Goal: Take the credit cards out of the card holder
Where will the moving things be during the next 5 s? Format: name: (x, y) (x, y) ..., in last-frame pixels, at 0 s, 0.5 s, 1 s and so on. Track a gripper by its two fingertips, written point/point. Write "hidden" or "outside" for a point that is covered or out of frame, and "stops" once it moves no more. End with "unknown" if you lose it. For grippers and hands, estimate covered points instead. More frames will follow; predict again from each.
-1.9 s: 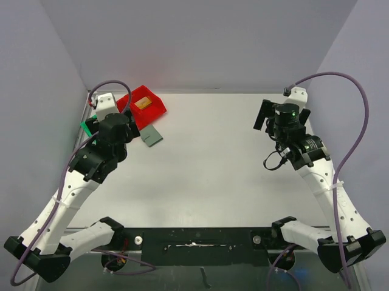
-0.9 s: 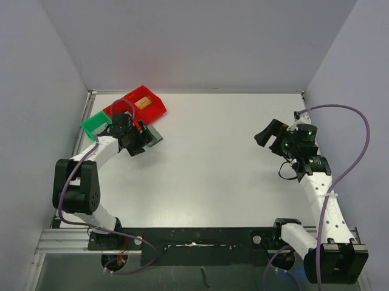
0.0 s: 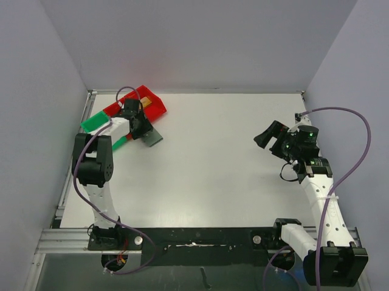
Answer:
grey-green card holder: (150, 135) (153, 135) (175, 154) (187, 172) (189, 176) (191, 178) (203, 191) (207, 198) stops
robot's left gripper: (144, 135)/(151, 131) (149, 138)/(154, 137) (169, 153)/(174, 153) (176, 163)/(190, 165) (133, 151)/(150, 144) (126, 153)/(142, 145) (127, 154)/(143, 146) (131, 156)/(146, 148) (122, 134)/(139, 125) (110, 133)/(125, 123) (113, 129)/(122, 124)
robot's right gripper: (256, 138)/(272, 148) (255, 140)/(271, 150) (255, 141)/(271, 151) (245, 143)/(258, 152) (203, 152)/(219, 154) (182, 168)/(198, 164) (195, 180)/(207, 180) (203, 191)/(215, 196) (208, 188)/(224, 193) (213, 188)/(231, 193) (214, 188)/(232, 193)

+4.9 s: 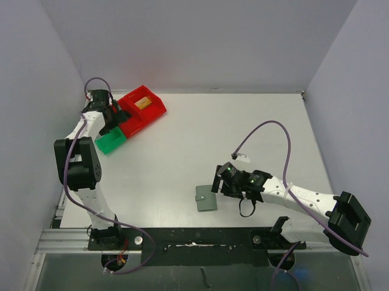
green and red three-bin tray: (124, 119) (124, 119) (144, 125) (168, 134) (186, 143) (196, 148) (199, 150) stops
robot's left gripper: (110, 131)/(124, 123) (116, 129)/(121, 126) (126, 133)/(129, 131) (154, 140)/(157, 139) (172, 150)/(175, 149) (183, 155)/(187, 154) (181, 156)/(191, 154) (165, 151)/(179, 147) (169, 171)/(177, 170) (175, 186)/(183, 186) (178, 191)/(187, 192)
robot's right gripper: (214, 188)/(231, 192) (215, 189)/(232, 193) (214, 189)/(232, 193) (216, 188)/(234, 192) (219, 184)/(237, 189) (222, 186)/(239, 191) (222, 185)/(239, 191) (217, 183)/(235, 191) (211, 186)/(223, 192) (206, 186)/(212, 189) (207, 189)/(208, 190)

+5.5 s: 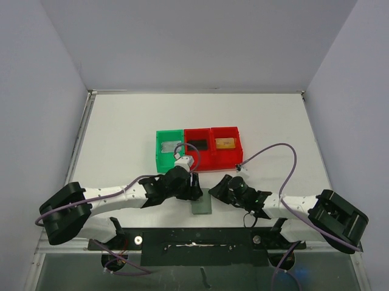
grey-green card holder: (201, 201) (201, 201) (201, 201) (200, 201) (201, 202) (202, 202) (202, 202) (201, 201) (201, 201) (197, 195) (199, 196)
robot's left gripper: (191, 192)/(201, 193) (193, 199)/(200, 201) (192, 199)/(199, 201) (196, 197)/(199, 198) (186, 193)/(189, 193) (185, 195)/(193, 196) (184, 196)/(189, 197) (188, 197)/(188, 197) (192, 190)/(192, 190) (200, 186)/(200, 186) (196, 186)/(196, 186)
robot's right gripper: (210, 192)/(212, 193) (205, 194)/(210, 196) (208, 195)/(208, 195) (209, 196)/(209, 196) (210, 198)/(210, 198) (210, 198)/(211, 199) (211, 198)/(211, 199) (210, 198)/(211, 199) (207, 193)/(216, 196) (204, 193)/(213, 195) (211, 186)/(221, 190)

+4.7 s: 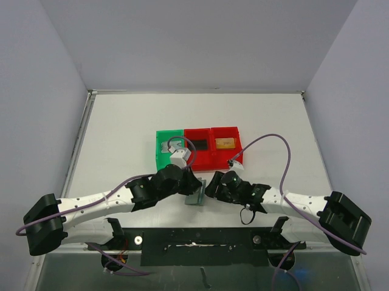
robot's left gripper: (202, 184)/(202, 184) (193, 187)/(193, 187) (171, 188)/(171, 188) (169, 196)/(169, 196) (170, 197)/(170, 197) (169, 195)/(173, 194) (168, 194)/(176, 192) (169, 196)/(177, 193) (174, 198)/(179, 196) (176, 200)/(177, 199) (179, 197)/(179, 197)
robot's right gripper: (205, 191)/(214, 194) (212, 185)/(222, 189) (205, 190)/(212, 193) (196, 191)/(204, 193) (182, 187)/(189, 189) (179, 191)/(187, 194) (178, 190)/(186, 194) (178, 190)/(186, 194) (177, 190)/(185, 194) (182, 188)/(191, 191) (198, 187)/(209, 190)

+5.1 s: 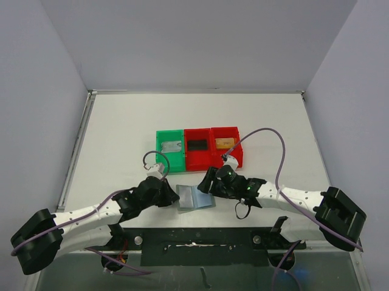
robot's right gripper: (199, 187)/(209, 190) (200, 191)/(209, 193) (194, 190)/(201, 192) (181, 188)/(188, 189) (200, 186)/(211, 188) (201, 193)/(211, 195) (196, 193)/(205, 194) (183, 190)/(191, 191) (195, 187)/(205, 188) (202, 195)/(213, 196) (200, 194)/(211, 194)

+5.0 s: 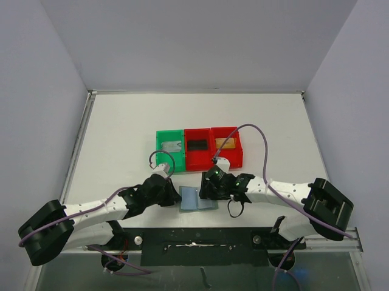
robot's right gripper: (200, 195)/(211, 195) (201, 192)/(213, 193) (198, 194)/(211, 194) (197, 193)/(211, 194) (196, 192)/(211, 193) (199, 196)/(213, 196) (202, 195)/(211, 195) (193, 192)/(203, 191) (199, 194)/(212, 194) (199, 196)/(213, 196) (201, 194)/(210, 194)

